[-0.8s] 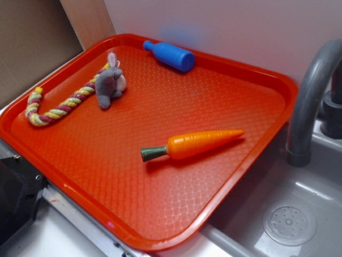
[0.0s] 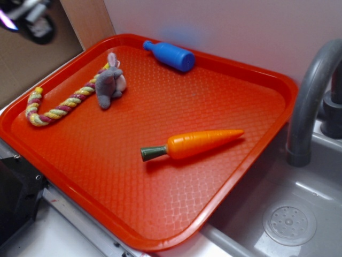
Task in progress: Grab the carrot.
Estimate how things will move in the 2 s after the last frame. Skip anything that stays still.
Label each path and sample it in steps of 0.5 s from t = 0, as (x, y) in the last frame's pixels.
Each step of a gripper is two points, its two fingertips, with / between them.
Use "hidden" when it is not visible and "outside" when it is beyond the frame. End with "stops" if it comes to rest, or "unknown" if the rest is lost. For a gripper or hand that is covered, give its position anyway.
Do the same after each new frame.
robot's right gripper: (24, 22)/(47, 31) (128, 57)/(148, 75) (168, 110)/(185, 138) (179, 137)/(193, 167) (182, 138)/(194, 162)

